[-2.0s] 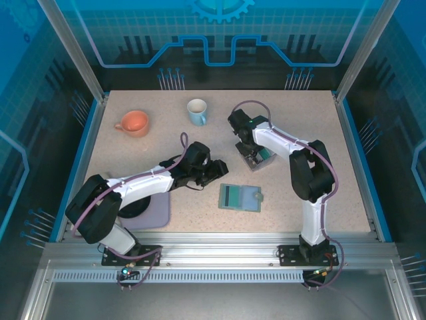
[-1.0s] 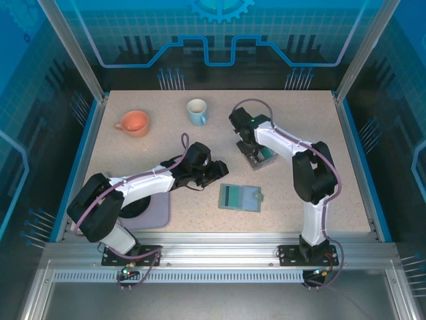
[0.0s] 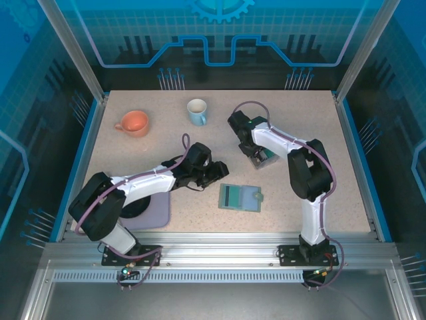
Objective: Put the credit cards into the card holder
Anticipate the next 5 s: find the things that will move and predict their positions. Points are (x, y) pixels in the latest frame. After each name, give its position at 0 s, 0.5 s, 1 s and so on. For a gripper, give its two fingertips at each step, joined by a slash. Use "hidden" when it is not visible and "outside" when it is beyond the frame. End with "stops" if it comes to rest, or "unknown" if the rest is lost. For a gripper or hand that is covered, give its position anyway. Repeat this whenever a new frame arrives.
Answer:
clear plastic card box: (264, 151) (265, 151) (266, 150) (263, 151) (252, 156) (241, 162) stops
black credit card: (257, 156) (258, 155) (258, 154) (256, 155) (245, 159) (233, 164) stops
robot's left gripper: (216, 179)/(226, 173) (216, 179)/(226, 174) (215, 179)/(226, 173) (217, 176)/(227, 169) (214, 173)/(224, 167) (205, 175)/(215, 167) (200, 176)/(210, 168) stops
robot's right gripper: (256, 151)/(261, 147) (259, 149)/(260, 148) (263, 136)/(280, 132) (264, 132)/(282, 137) (245, 145)/(260, 150) (239, 150)/(256, 145) (229, 163)/(241, 155) (229, 165)/(239, 158) (231, 162)/(235, 160) (230, 162)/(233, 160) (231, 162)/(239, 157)

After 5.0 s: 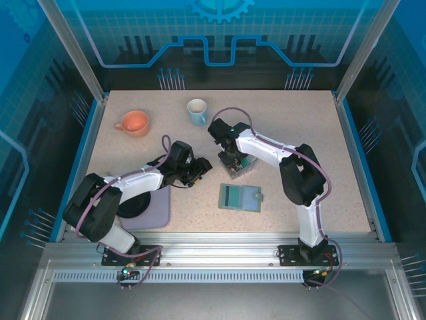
clear plastic card box: (240, 161) (241, 159) (243, 157) (243, 157) (245, 156) stops
black credit card: (232, 164) (234, 163) (236, 161) (236, 161) (238, 159) (239, 157) (237, 151) (233, 138) (232, 137) stops
robot's left gripper: (201, 177)/(210, 169) (201, 177)/(210, 169) (201, 177)/(210, 169) (201, 177)/(210, 169) (201, 177)/(210, 169) (201, 177)/(210, 169) (205, 171)/(214, 161) (220, 151)/(225, 139) (229, 136)/(230, 132) stops
robot's right gripper: (231, 162)/(239, 157) (233, 162)/(240, 155) (235, 159)/(241, 154) (236, 158)/(241, 154) (238, 155)/(240, 154) (240, 153)/(240, 153) (244, 146)/(244, 146) (240, 137)/(240, 137) (237, 136)/(237, 136) stops

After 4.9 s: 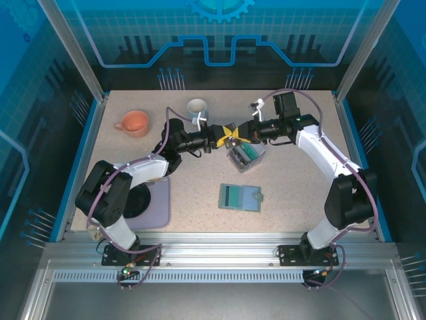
black credit card: (231, 135) (234, 135) (232, 139) (217, 151) (209, 158) (214, 163) (221, 169) (232, 183) (236, 194) (237, 198) (236, 198)
black credit card: hidden (236, 133) (242, 131) (238, 145) (238, 154) stops
robot's left gripper: (231, 135)/(231, 133) (231, 134)/(231, 132) (229, 138)/(230, 137) (212, 148)/(212, 148) (206, 158)/(207, 158) (206, 158)/(207, 158) (209, 162)/(210, 161) (233, 186)/(233, 186) (235, 191)/(235, 191) (237, 197)/(237, 197) (235, 196)/(235, 196)
robot's right gripper: (234, 136)/(235, 137) (239, 133)/(240, 134) (245, 131)/(246, 132) (242, 142)/(242, 142) (241, 151)/(241, 151) (240, 154)/(241, 153) (241, 156)/(250, 151) (253, 184)/(268, 186) (250, 195)/(264, 196) (255, 197)/(261, 197) (256, 197)/(260, 197)

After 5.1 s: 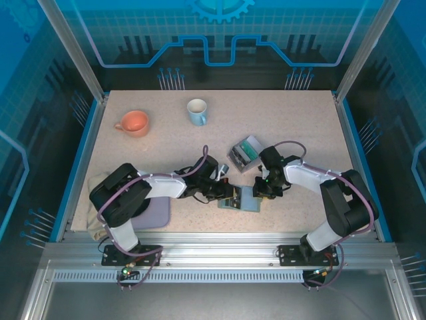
black credit card: (235, 197) (237, 197) (242, 197) (247, 198) stops
robot's left gripper: (234, 196)/(234, 196) (237, 195)/(237, 195) (240, 196)/(240, 196) (244, 197)/(248, 195) (240, 196)/(242, 195) (243, 193)/(243, 193) (243, 194)/(245, 194) (234, 190)/(243, 188) (212, 190)/(224, 186) (214, 193)/(225, 190) (221, 192)/(226, 190)
robot's right gripper: (256, 197)/(260, 197) (256, 197)/(260, 198) (256, 197)/(260, 198) (256, 197)/(260, 198) (256, 197)/(260, 198) (256, 197)/(260, 198) (256, 197)/(261, 198) (253, 195)/(262, 197) (265, 197)/(276, 198) (266, 197)/(269, 197) (265, 196)/(266, 196)

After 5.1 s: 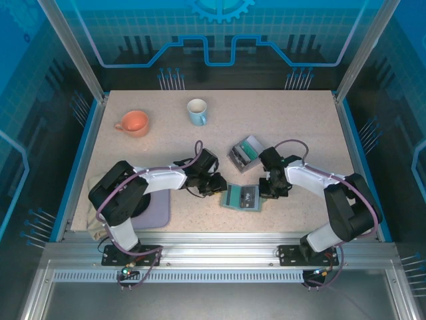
robot's left gripper: (222, 191)/(226, 190) (232, 184)/(232, 184) (250, 191)/(253, 190) (250, 193)/(254, 192) (250, 193)/(254, 192) (248, 191)/(254, 189) (235, 188)/(245, 187) (234, 195)/(243, 194) (236, 195)/(243, 194) stops
robot's right gripper: (266, 197)/(266, 197) (264, 197)/(264, 197) (264, 195)/(268, 197) (266, 195)/(269, 196) (266, 194)/(268, 195) (265, 195)/(265, 195) (264, 194)/(264, 194) (262, 192)/(262, 192) (255, 191)/(255, 191) (250, 192)/(250, 192) (250, 194)/(250, 194)

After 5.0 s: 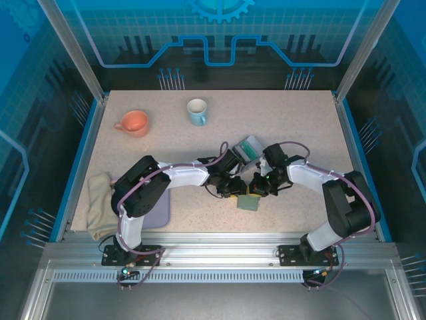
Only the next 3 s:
robot's left gripper: (238, 196)/(244, 195) (238, 196)/(244, 195) (233, 191)/(242, 190) (150, 160)/(174, 155) (130, 162)/(153, 158) (138, 153)/(159, 152) (137, 152)/(159, 151)
robot's right gripper: (250, 194)/(250, 194) (249, 194)/(249, 194) (253, 175)/(266, 179) (288, 159)/(312, 158) (283, 154)/(305, 151) (275, 155)/(295, 152) (276, 149)/(299, 146)

